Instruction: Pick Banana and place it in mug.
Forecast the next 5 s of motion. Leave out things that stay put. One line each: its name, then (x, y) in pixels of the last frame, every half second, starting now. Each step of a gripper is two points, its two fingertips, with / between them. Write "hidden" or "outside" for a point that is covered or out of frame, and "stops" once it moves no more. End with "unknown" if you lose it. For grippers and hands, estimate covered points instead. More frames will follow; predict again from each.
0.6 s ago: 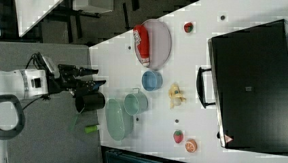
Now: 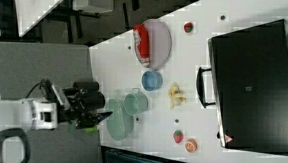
yellow peeled toy banana: (176, 96) (176, 96) (176, 96) (176, 96) (177, 97) (163, 95) (136, 93) (109, 90) (98, 97) (106, 105) (117, 104)
black robot gripper: (99, 94)/(112, 113) (128, 87)/(142, 100) (154, 90)/(164, 96) (172, 97)/(177, 98) (177, 97)/(181, 98) (166, 96)/(169, 97) (139, 94)/(143, 95) (113, 92)/(116, 92) (101, 99)/(104, 100) (104, 106)/(108, 108) (108, 103)/(114, 107)

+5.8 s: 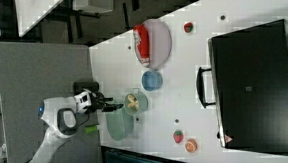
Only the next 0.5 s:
black robot gripper: (113, 99)/(123, 105) (89, 88)/(101, 101)

